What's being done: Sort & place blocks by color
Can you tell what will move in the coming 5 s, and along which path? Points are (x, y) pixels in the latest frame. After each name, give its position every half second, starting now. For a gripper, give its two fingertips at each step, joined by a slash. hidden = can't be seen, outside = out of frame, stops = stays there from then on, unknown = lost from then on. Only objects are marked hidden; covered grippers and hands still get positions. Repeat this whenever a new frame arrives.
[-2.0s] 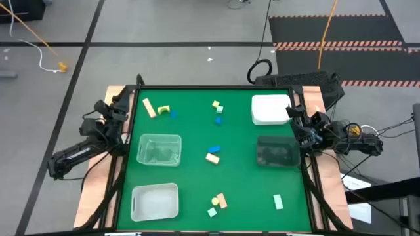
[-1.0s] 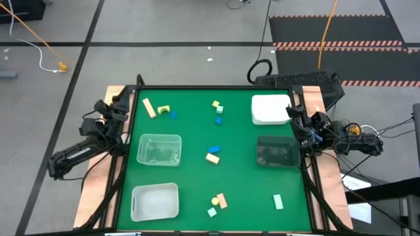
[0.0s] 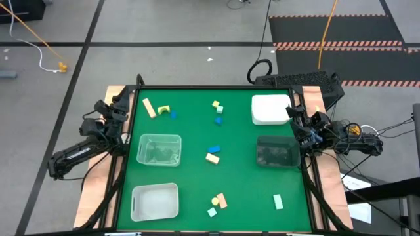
robot's left gripper: (129, 87)/(129, 91) (129, 87)/(129, 91) (129, 87)/(129, 91) (129, 87)/(129, 91) (129, 87)/(129, 91) (129, 87)/(129, 91) (131, 89)/(130, 94) (155, 83)/(160, 88) (169, 91)/(177, 96) (169, 100)/(178, 103) (166, 107)/(174, 112)

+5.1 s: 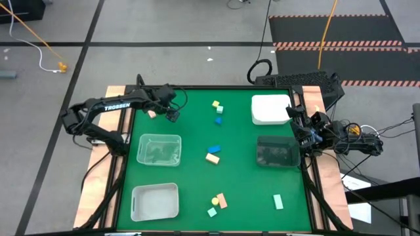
yellow arch block: hidden hidden hidden hidden hidden (170, 102) (167, 118) (165, 134) (162, 150) (163, 151) hidden
robot's left gripper: (164, 107)/(171, 113) (157, 107)/(164, 112) (158, 108)/(165, 113) (161, 111)/(164, 113) (161, 107)/(164, 108) (166, 105)/(169, 106) (169, 124)/(171, 127) (157, 143)/(160, 145) (155, 149)/(158, 152) (157, 149)/(160, 152) (158, 146)/(163, 150)

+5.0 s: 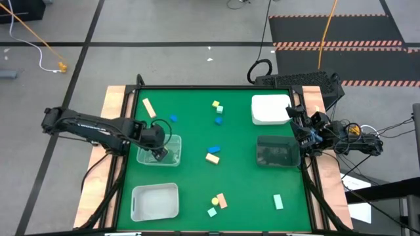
blue cube: (173, 118) (173, 118) (173, 118) hidden hidden hidden hidden (191, 116) (197, 113) (201, 109) (201, 112)
robot's left gripper: (158, 146)/(163, 150) (167, 123)/(172, 128) (172, 117)/(179, 122) (169, 114)/(177, 118) (171, 120)/(176, 123) (176, 117)/(179, 119) (183, 120)/(183, 120) (191, 120)/(192, 120) (200, 116)/(200, 116) (202, 112)/(203, 112) (203, 116)/(203, 116)
robot's right gripper: (291, 122)/(288, 109) (291, 122)/(288, 109) (291, 122)/(288, 109) (291, 122)/(288, 109) (291, 122)/(288, 109) (291, 122)/(288, 109) (291, 122)/(288, 109) (291, 122)/(288, 109) (292, 122)/(288, 109) (303, 112)/(297, 101) (289, 114)/(285, 104)

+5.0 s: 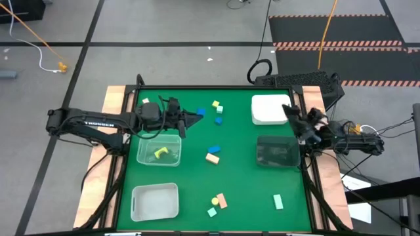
blue cube: (201, 112) (211, 115) (215, 116) (216, 118) (215, 119) (215, 120) hidden hidden hidden hidden (267, 115)
robot's left gripper: (203, 116)/(203, 116) (214, 118)/(214, 118) (217, 121)/(217, 121) (217, 124)/(217, 124) (218, 127)/(218, 127) (218, 128)/(218, 128) (218, 127)/(218, 127) (218, 131)/(218, 133) (217, 130)/(218, 132) (217, 125)/(218, 127) (212, 117)/(214, 119)
robot's right gripper: (289, 114)/(285, 104) (267, 109)/(269, 99) (240, 115)/(245, 100) (225, 123)/(226, 107) (212, 127)/(212, 112) (212, 123)/(212, 117) (212, 121)/(212, 119) (221, 105)/(222, 103) (256, 107)/(258, 105) (263, 109)/(269, 107) (255, 105)/(265, 101)

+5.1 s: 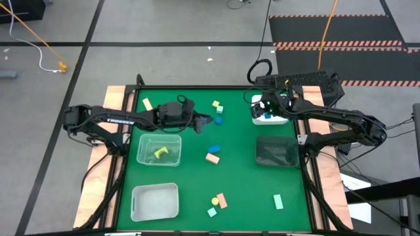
long wooden block: (149, 108) (149, 108) hidden hidden hidden hidden hidden hidden hidden (164, 105) (185, 100)
robot's left gripper: (210, 117)/(213, 119) (184, 104)/(188, 106) (150, 108)/(156, 108) (149, 115)/(154, 113) (150, 116)/(155, 115) (154, 113)/(159, 112) (147, 114)/(154, 111) (149, 114)/(155, 110) (149, 113)/(153, 112) (157, 110)/(161, 109) (185, 100)/(187, 101)

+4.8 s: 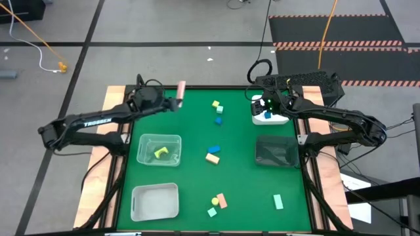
long wooden block: (180, 94) (193, 113) (182, 163) (162, 196) (152, 200) (163, 201) stops
robot's left gripper: (178, 100)/(181, 100) (190, 119)/(190, 122) (179, 174)/(180, 173) (152, 202)/(155, 201) (143, 203)/(150, 202) (154, 196)/(161, 193) (182, 159)/(182, 158) (183, 124)/(183, 130) (184, 114)/(186, 121) (187, 107)/(189, 113) (186, 102)/(189, 107)
robot's right gripper: (254, 102)/(263, 99) (254, 102)/(263, 99) (254, 102)/(263, 99) (254, 102)/(263, 99) (254, 102)/(263, 99) (254, 102)/(263, 99) (248, 94)/(257, 92) (249, 79)/(254, 79) (245, 81)/(248, 78) (234, 91)/(240, 85) (218, 104)/(224, 96)

